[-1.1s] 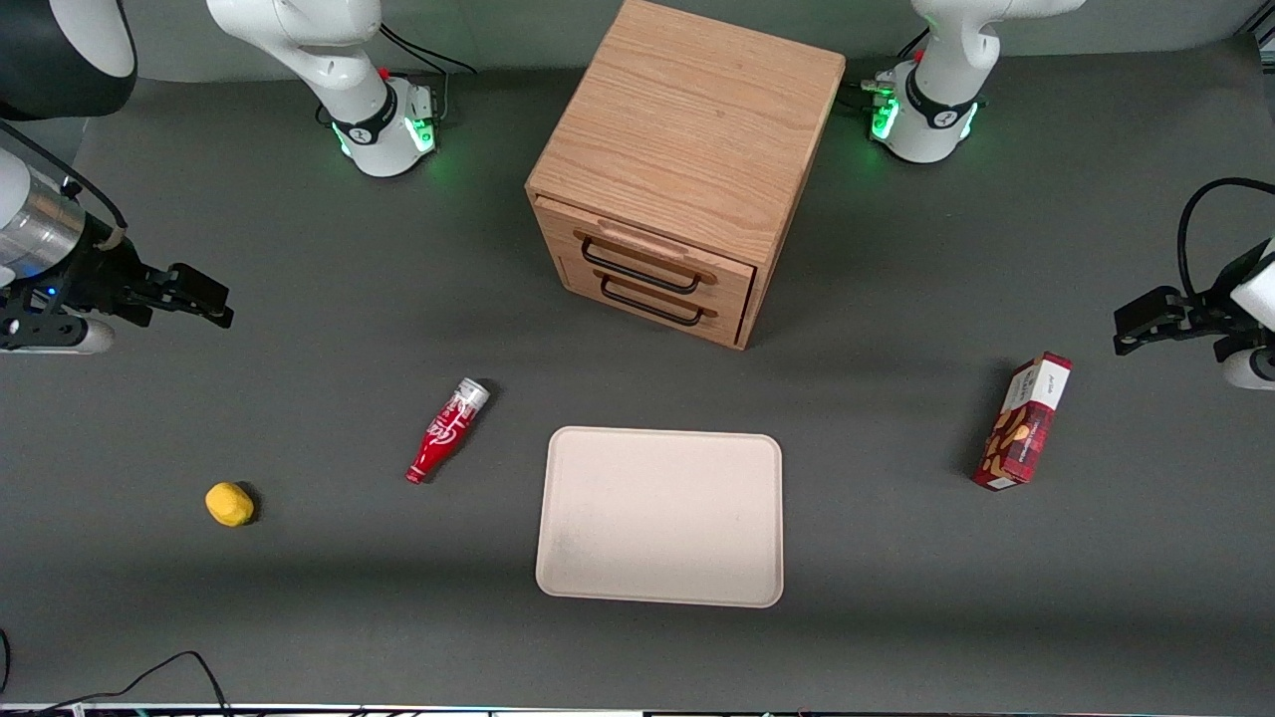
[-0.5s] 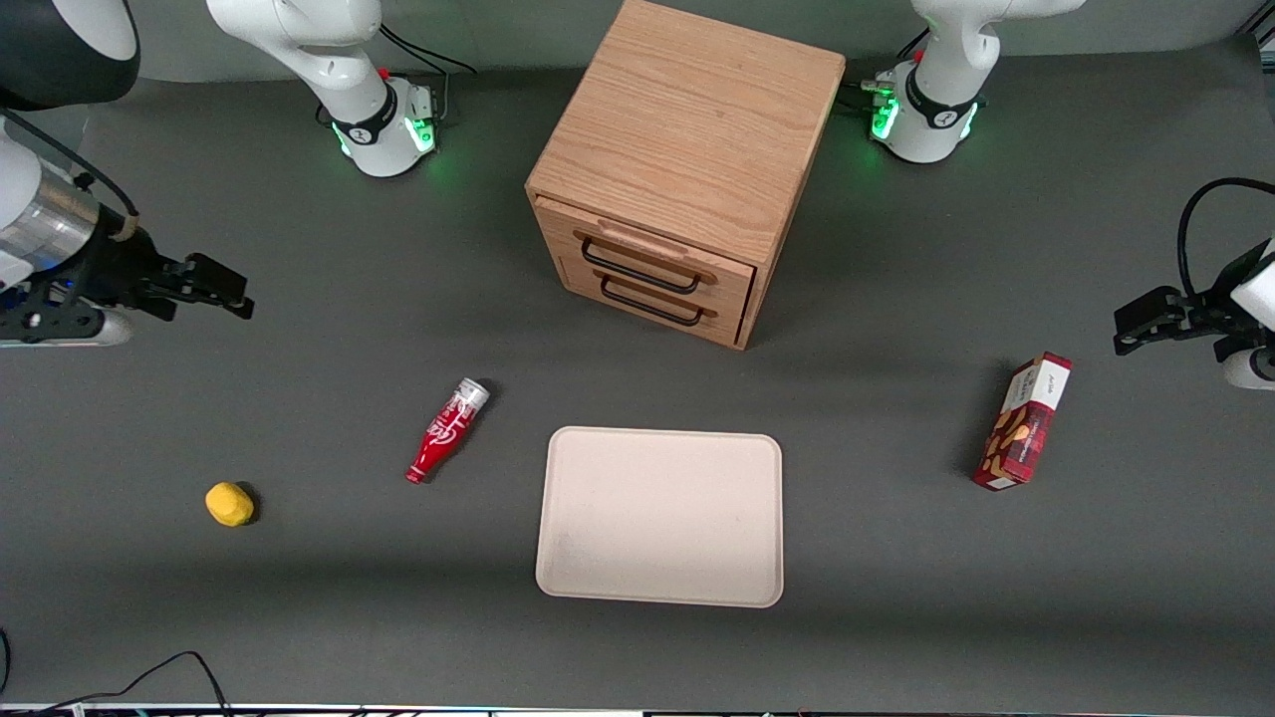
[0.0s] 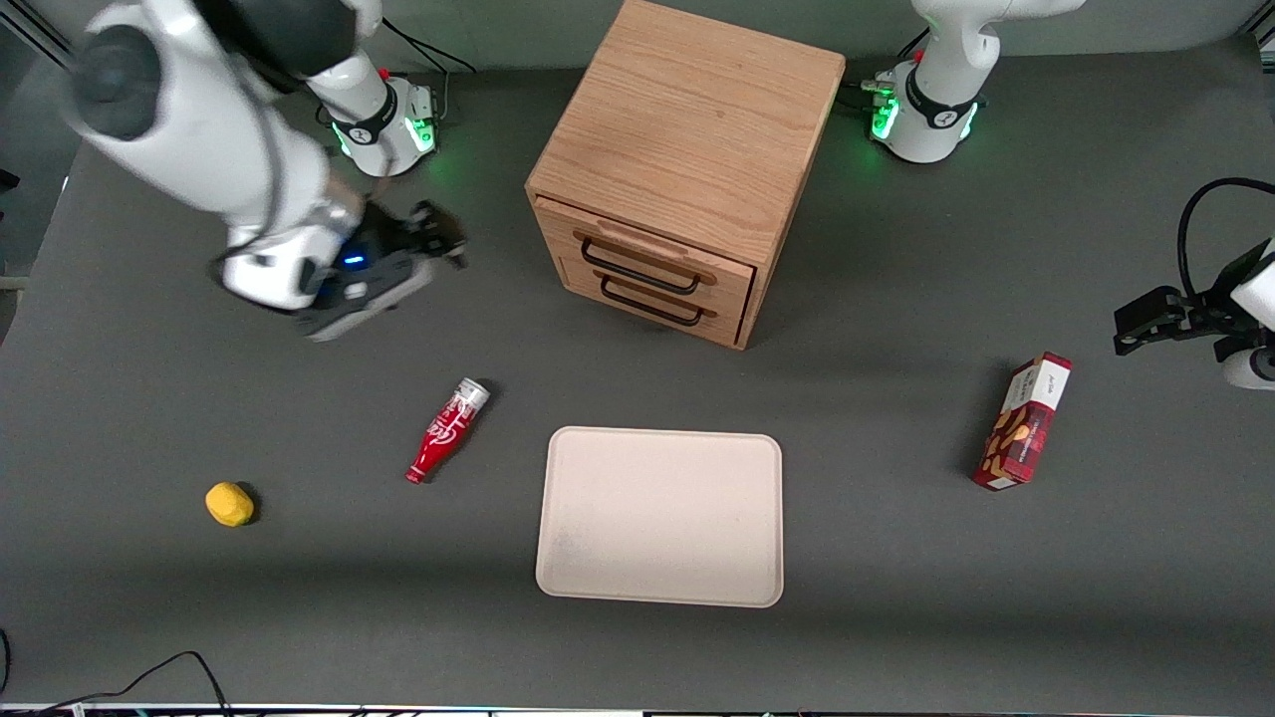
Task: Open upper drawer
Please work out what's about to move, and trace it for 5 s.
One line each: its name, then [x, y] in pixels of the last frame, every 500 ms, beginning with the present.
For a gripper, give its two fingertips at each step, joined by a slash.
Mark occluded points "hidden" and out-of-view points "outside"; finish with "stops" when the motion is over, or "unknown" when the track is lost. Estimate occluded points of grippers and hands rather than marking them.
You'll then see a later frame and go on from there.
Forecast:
wooden upper drawer with black handle: [671, 175] [671, 175] [671, 175] [671, 176] [668, 189] [657, 218] [640, 263] [626, 301] [619, 315] [612, 328] [613, 329]
gripper: [394, 303]/[458, 265] [538, 313]/[580, 256] [601, 319]/[632, 261] [612, 331]/[641, 274] [613, 342]/[640, 285] [583, 379]/[611, 322] [553, 432]/[588, 376] [529, 466]/[568, 410] [520, 481]/[560, 425] [508, 496]/[549, 439] [513, 495]/[554, 438]

